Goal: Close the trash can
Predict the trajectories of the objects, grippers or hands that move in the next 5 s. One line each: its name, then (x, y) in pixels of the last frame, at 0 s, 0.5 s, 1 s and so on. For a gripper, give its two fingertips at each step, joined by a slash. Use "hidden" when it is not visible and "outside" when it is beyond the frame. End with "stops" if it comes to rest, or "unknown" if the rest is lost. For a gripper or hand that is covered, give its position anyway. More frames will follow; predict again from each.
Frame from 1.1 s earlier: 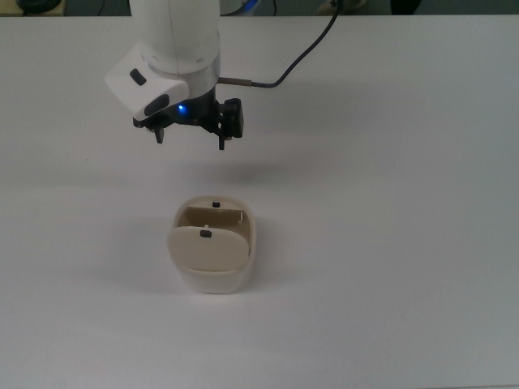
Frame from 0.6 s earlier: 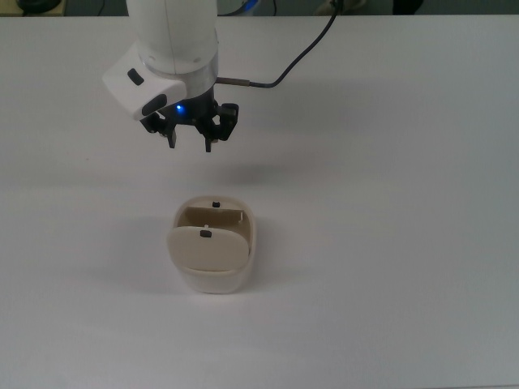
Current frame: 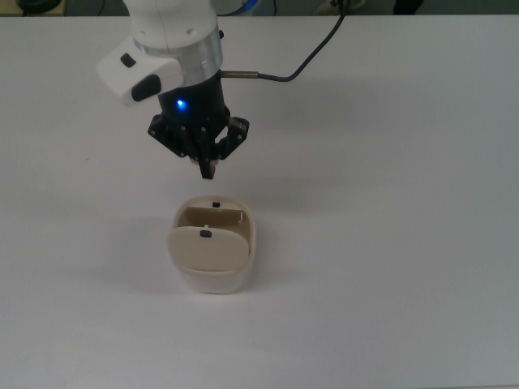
small white lidded trash can: (212, 244) (212, 244) (212, 244) (212, 244) (212, 244) (214, 244) (222, 246) stops
gripper: (209, 176)/(210, 176) (198, 233)/(199, 233) (202, 240)/(202, 240) (204, 210)/(204, 210) (197, 204)/(197, 204) (197, 204)/(198, 204) (221, 204)/(222, 204) (187, 202)/(214, 205) (161, 151)/(219, 156) (162, 127)/(222, 132) (158, 126)/(218, 131)

